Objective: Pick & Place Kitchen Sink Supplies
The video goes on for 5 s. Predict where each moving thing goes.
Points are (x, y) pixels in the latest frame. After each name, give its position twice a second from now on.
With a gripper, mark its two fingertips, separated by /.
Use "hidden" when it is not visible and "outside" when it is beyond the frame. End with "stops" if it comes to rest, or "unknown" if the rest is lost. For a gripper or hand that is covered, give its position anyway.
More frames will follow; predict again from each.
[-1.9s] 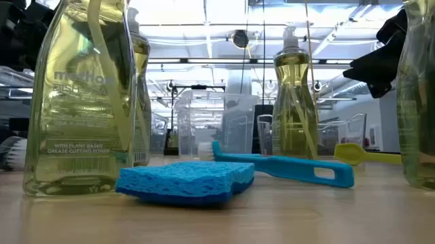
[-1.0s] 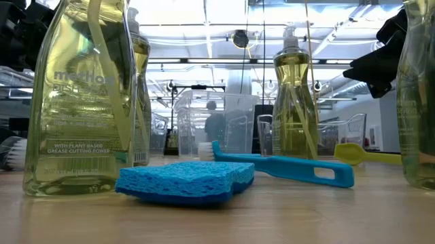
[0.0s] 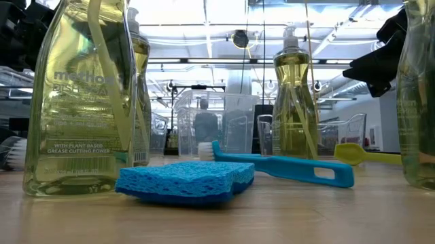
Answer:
robot's left gripper: (103, 65)/(90, 51) (103, 65)/(90, 51) (103, 65)/(90, 51) (103, 65)/(90, 51) (103, 65)/(90, 51) (103, 65)/(90, 51) (103, 65)/(90, 51) (105, 60)/(92, 46) (106, 35)/(93, 13) outside outside
robot's right gripper: (349, 76)/(344, 82) (346, 61)/(341, 66) (339, 56)/(336, 63) (341, 25)/(338, 34) outside/(336, 2) outside outside (323, 9)/(318, 19) (311, 25)/(305, 39) (288, 40)/(287, 55) (276, 42)/(275, 58)

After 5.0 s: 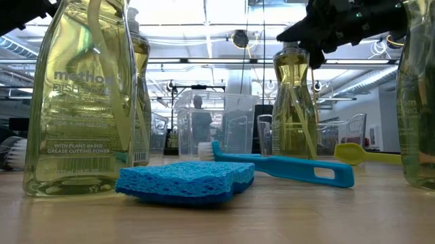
yellow dish soap pump bottle: (294, 98) (294, 98) (293, 97) (286, 79) (263, 30) (246, 25) (240, 17) (237, 14) (236, 18) (230, 24) (225, 31)
robot's left gripper: outside outside outside (95, 0)/outside outside outside outside outside (239, 8)/outside (241, 10)/outside (239, 15)/(244, 1)
robot's right gripper: (276, 42)/(275, 58) (275, 47)/(275, 60) (275, 50)/(275, 56) (268, 20)/(268, 27) outside outside outside outside outside outside outside

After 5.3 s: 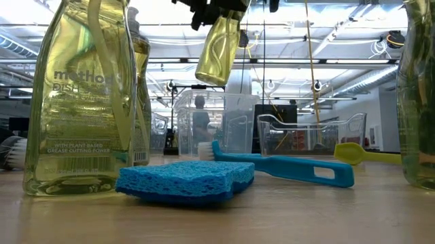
yellow dish soap pump bottle: (222, 37) (204, 27) (204, 54) (203, 75) (201, 86) (199, 97) (199, 107) (203, 114) (205, 118) stops
robot's left gripper: (234, 23)/(240, 12) (204, 20)/(214, 14) (208, 48)/(220, 45) (201, 69)/(214, 69) (197, 80)/(210, 80) (193, 87)/(206, 86) (192, 89)/(209, 88) (191, 88)/(211, 87) (194, 89)/(213, 88) (197, 90)/(215, 89) (200, 89)/(211, 89)
robot's right gripper: outside outside outside/(262, 6) (261, 3)/(263, 17) stops

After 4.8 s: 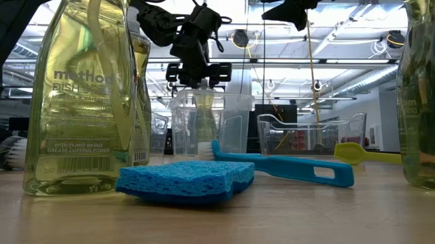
yellow dish soap pump bottle: (204, 118) (203, 118) (198, 117) (196, 117) (194, 117) (193, 117) stops
robot's left gripper: (199, 90)/(212, 89) (201, 89)/(210, 89) (198, 85)/(206, 85) (197, 83)/(205, 84) (196, 82)/(205, 83) (192, 80)/(206, 83) (183, 71)/(196, 79) (181, 61)/(192, 71) (179, 32)/(193, 41) (174, 15)/(187, 20) outside
robot's right gripper: (261, 3)/(263, 17) (262, 3)/(263, 18) (262, 3)/(263, 18) (262, 4)/(263, 18) (262, 4)/(263, 18) (262, 4)/(263, 18) (262, 4)/(263, 18) (262, 3)/(263, 18) (263, 6)/(264, 20) (267, 0)/(267, 14) outside/(270, 14)

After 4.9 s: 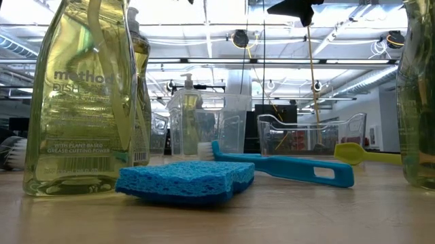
robot's left gripper: outside/(192, 1) outside outside outside outside outside outside (129, 3)/outside (117, 15)/outside (118, 32)/(124, 9) (130, 42)/(141, 23)

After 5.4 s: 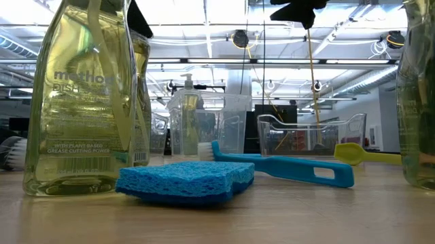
yellow dish soap pump bottle: (132, 91) (131, 91) (128, 91) (140, 74) (170, 31) (176, 27) (182, 23) (188, 21) (194, 23) stops
robot's left gripper: (142, 52)/(154, 35) (150, 48)/(158, 36) (152, 44)/(156, 38) (158, 26)/(162, 19) outside outside outside outside outside outside outside
robot's right gripper: (271, 4)/(271, 17) (271, 4)/(271, 17) (271, 4)/(271, 17) (271, 4)/(271, 17) outside/(253, 5) outside/(226, 8) outside/(202, 10) outside/(191, 15) outside/(179, 17) (180, 0)/(183, 20) (180, 5)/(182, 19)

